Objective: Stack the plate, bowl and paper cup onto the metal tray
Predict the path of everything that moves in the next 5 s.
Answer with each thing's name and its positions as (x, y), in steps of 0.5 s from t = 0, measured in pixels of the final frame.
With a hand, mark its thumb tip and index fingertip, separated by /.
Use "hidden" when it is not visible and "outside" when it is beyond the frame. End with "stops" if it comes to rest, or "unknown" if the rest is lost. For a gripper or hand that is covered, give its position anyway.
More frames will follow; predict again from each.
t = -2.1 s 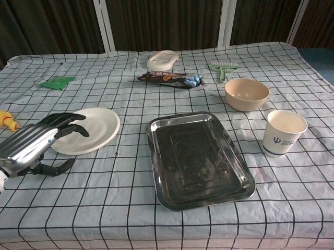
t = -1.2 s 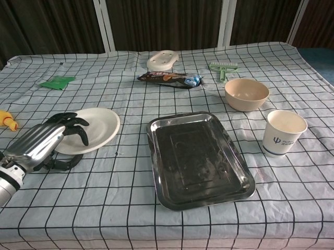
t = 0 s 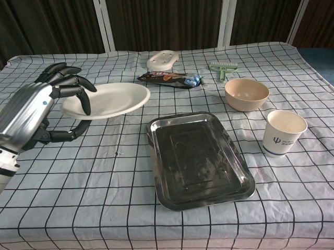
white paper plate: (105, 101) (177, 119) (190, 132) (188, 139) (183, 147) (179, 152) stops
left robot hand: (89, 118)/(88, 115) (156, 136)/(158, 131) (174, 146)/(176, 139) (171, 150)/(180, 121) (162, 164)/(176, 109) (141, 174)/(162, 117) (84, 158)/(103, 102) outside outside outside outside
right robot hand: outside outside outside outside outside outside outside outside (273, 83)/(259, 66) (272, 102)/(259, 87) (257, 108)/(253, 100)

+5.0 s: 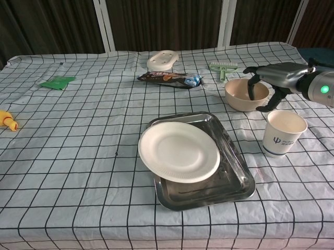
beige bowl: (247, 95) (242, 88) (226, 63) (187, 101) (179, 129) (192, 135) (188, 136) stops
white paper cup with logo: (283, 133) (283, 133) (283, 133) (283, 133) (283, 133) (283, 133) (283, 133) (283, 133) (283, 133) (283, 132) (271, 110)
right robot hand: (257, 108)/(253, 100) (249, 99)/(247, 92) (236, 70)/(235, 60) (204, 112)/(200, 103) (194, 142)/(188, 132) (200, 156)/(184, 138) (231, 139)/(208, 110) (319, 124)/(292, 93) (312, 147)/(294, 126) (298, 136)/(293, 131) (287, 106)/(281, 97)

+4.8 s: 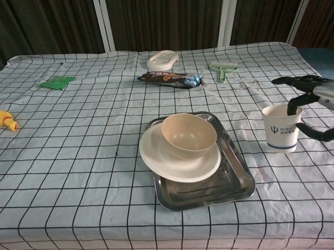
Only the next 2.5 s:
white paper cup with logo: (282, 128) (250, 73) (184, 96) (184, 129) (192, 131) (192, 131)
right robot hand: (297, 124)/(291, 117) (267, 68)/(262, 58) (197, 94)/(192, 86) (196, 129)/(190, 122) (214, 144)/(199, 128) (267, 109)/(237, 49)

